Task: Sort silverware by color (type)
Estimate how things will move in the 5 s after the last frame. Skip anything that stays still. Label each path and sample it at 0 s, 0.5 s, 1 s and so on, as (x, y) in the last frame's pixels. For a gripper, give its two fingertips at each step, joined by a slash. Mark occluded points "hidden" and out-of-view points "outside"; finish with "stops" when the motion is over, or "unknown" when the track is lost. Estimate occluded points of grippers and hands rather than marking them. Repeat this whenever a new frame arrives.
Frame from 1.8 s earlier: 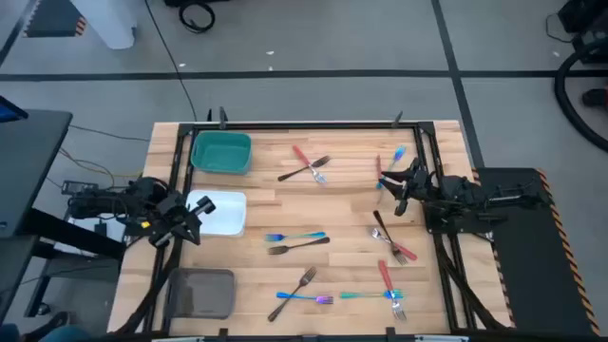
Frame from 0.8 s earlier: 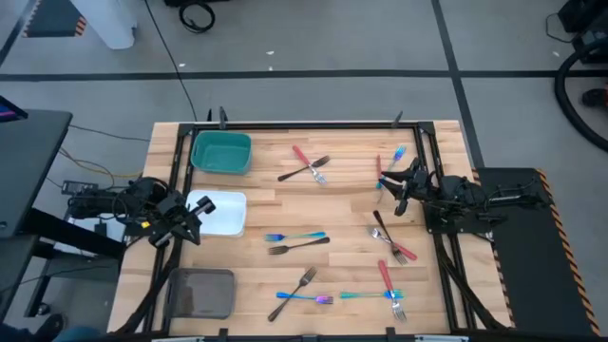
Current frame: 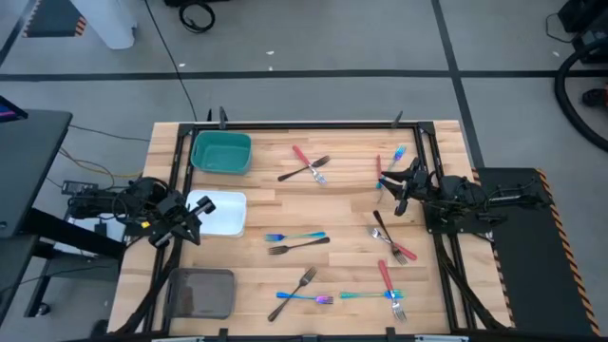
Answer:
robot's right gripper: (378, 179)/(381, 172) (378, 179)/(381, 172) (378, 179)/(381, 172) (378, 179)/(381, 172) (379, 179)/(381, 172) (379, 179)/(381, 172) (379, 179)/(381, 172) (379, 179)/(381, 172) (381, 175)/(383, 168) (383, 172)/(385, 166) (386, 166)/(389, 160)

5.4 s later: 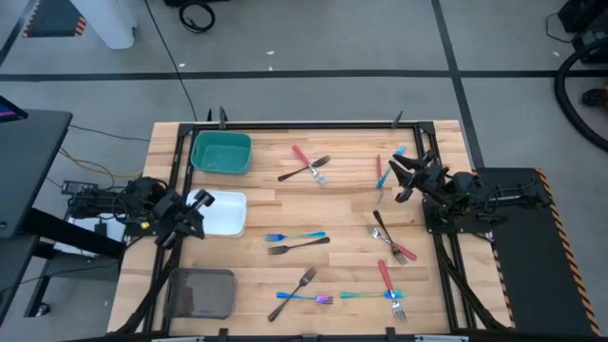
robot's left gripper: (204, 237)/(204, 238) (216, 213)/(216, 214) (216, 208)/(215, 209) (216, 208)/(215, 209) (214, 211)/(214, 212) (216, 207)/(216, 207) (216, 207)/(216, 207) (216, 198)/(215, 199) (218, 196)/(217, 196) (223, 197)/(223, 198) (224, 194)/(224, 195)

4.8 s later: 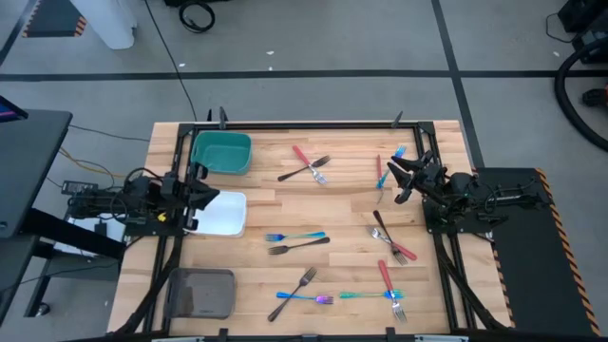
robot's left gripper: (220, 192)/(220, 192) (231, 197)/(231, 198) (238, 195)/(237, 203) (240, 193)/(239, 204) (239, 182)/(238, 192) (252, 175)/(254, 185) (279, 145)/(282, 154) (299, 145)/(302, 153) (298, 196)/(298, 205) (299, 220)/(298, 230) (297, 225)/(296, 234)
robot's right gripper: (387, 162)/(391, 157) (387, 162)/(391, 156) (387, 162)/(391, 156) (388, 162)/(391, 156) (388, 163)/(391, 157) (389, 163)/(393, 155) (408, 148)/(413, 141) (407, 148)/(412, 141) (404, 149)/(409, 142) (404, 149)/(410, 141) (417, 142)/(423, 135)

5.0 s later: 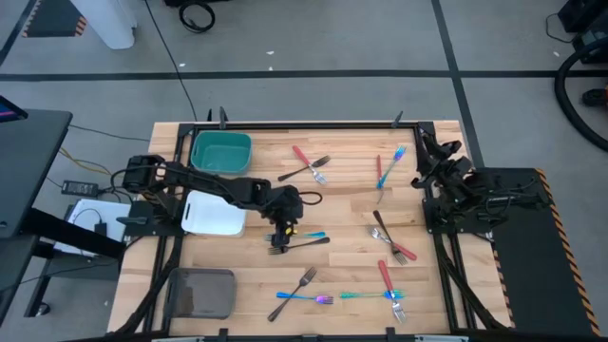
iridescent blue fork: (295, 236) (295, 236) (295, 236) (295, 236) (295, 236) (294, 231) (293, 225) (292, 220) (283, 215) (258, 207) (222, 200)
robot's left gripper: (297, 225)/(296, 234) (297, 231)/(297, 240) (297, 228)/(297, 238) (294, 228)/(295, 238) (294, 230)/(295, 239) (292, 223)/(294, 232) (289, 218)/(290, 222) (290, 220)/(290, 221) (284, 216)/(284, 216) (261, 207)/(261, 208) (216, 200)/(216, 200)

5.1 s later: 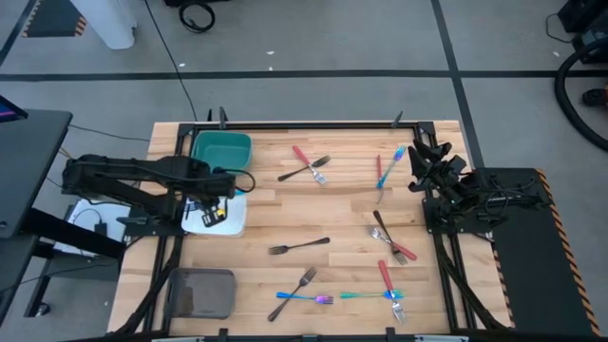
iridescent blue fork: (215, 199) (210, 209) (215, 212) (223, 211) stops
robot's left gripper: (214, 200)/(214, 201) (209, 210)/(209, 211) (220, 216)/(221, 217) (224, 206)/(226, 210) (234, 201)/(236, 206) (263, 189)/(265, 194) (283, 186)/(284, 192) (282, 212)/(282, 218) (271, 222)/(271, 228) stops
robot's right gripper: (408, 147)/(413, 140) (408, 147)/(412, 140) (408, 146)/(413, 140) (409, 146)/(413, 139) (408, 147)/(412, 141) (404, 156)/(407, 148) (397, 168)/(397, 159) (372, 168)/(375, 159) (372, 175)/(376, 167) (385, 200)/(391, 195) (389, 224)/(396, 219)

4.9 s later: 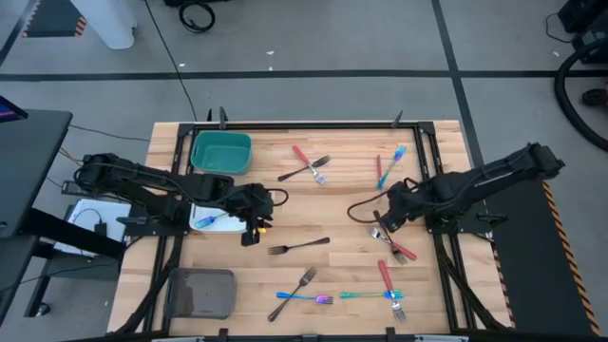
black metal fork: (389, 238) (389, 238) (389, 238) (393, 237) (393, 234) (375, 221) (340, 192) (333, 186) (329, 184) stops
robot's left gripper: (272, 221)/(272, 227) (272, 221)/(272, 227) (272, 220)/(272, 227) (273, 220)/(273, 227) (275, 220)/(275, 226) (286, 212)/(286, 218) (301, 189)/(303, 195) (311, 180)/(313, 186) (316, 176)/(318, 182) (316, 170)/(318, 176) (317, 170)/(317, 171)
robot's right gripper: (389, 220)/(395, 216) (386, 233)/(392, 228) (387, 234)/(393, 229) (388, 233)/(391, 231) (387, 230)/(388, 229) (369, 218)/(369, 217) (330, 185)/(330, 184) (324, 177)/(325, 176) (320, 177)/(321, 176) (318, 180)/(319, 179) (317, 181)/(318, 180)

